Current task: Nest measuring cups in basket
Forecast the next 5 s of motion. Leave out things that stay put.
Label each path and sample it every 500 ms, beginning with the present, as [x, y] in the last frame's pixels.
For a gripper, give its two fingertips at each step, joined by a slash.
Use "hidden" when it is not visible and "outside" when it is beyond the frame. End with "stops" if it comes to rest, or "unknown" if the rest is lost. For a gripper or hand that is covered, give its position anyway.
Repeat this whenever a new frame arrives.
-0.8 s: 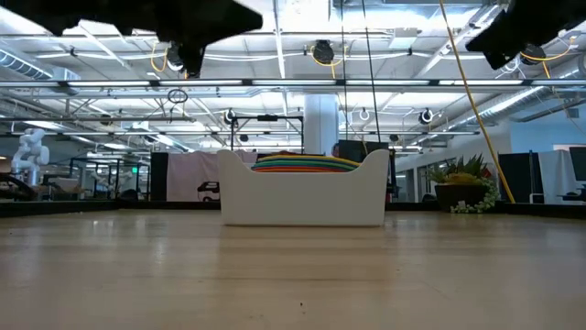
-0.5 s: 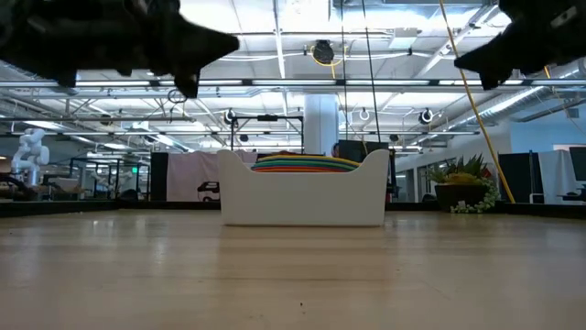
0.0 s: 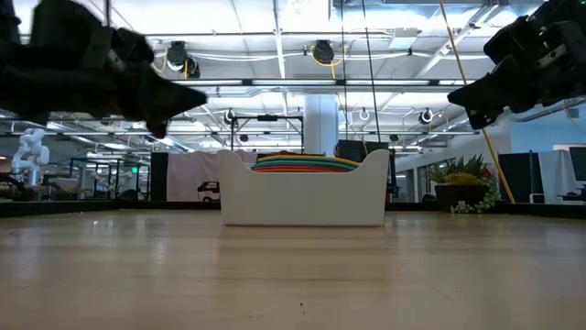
robot's left gripper: [210, 94]/[210, 94] [178, 118]/[178, 118] [153, 93]/[153, 93] [135, 82]/[135, 82] [125, 49]/[125, 49] [135, 68]/[135, 68] [147, 83]/[147, 83] [145, 86]/[145, 86] [142, 88]/[142, 88] [144, 96]/[144, 95] [149, 98]/[148, 96]
robot's right gripper: [451, 93]/[450, 93] [466, 91]/[466, 91] [472, 76]/[472, 76] [471, 83]/[471, 83] [467, 88]/[467, 88] [463, 100]/[463, 100] [452, 107]/[452, 107] [448, 114]/[448, 114] [458, 86]/[458, 86] stops

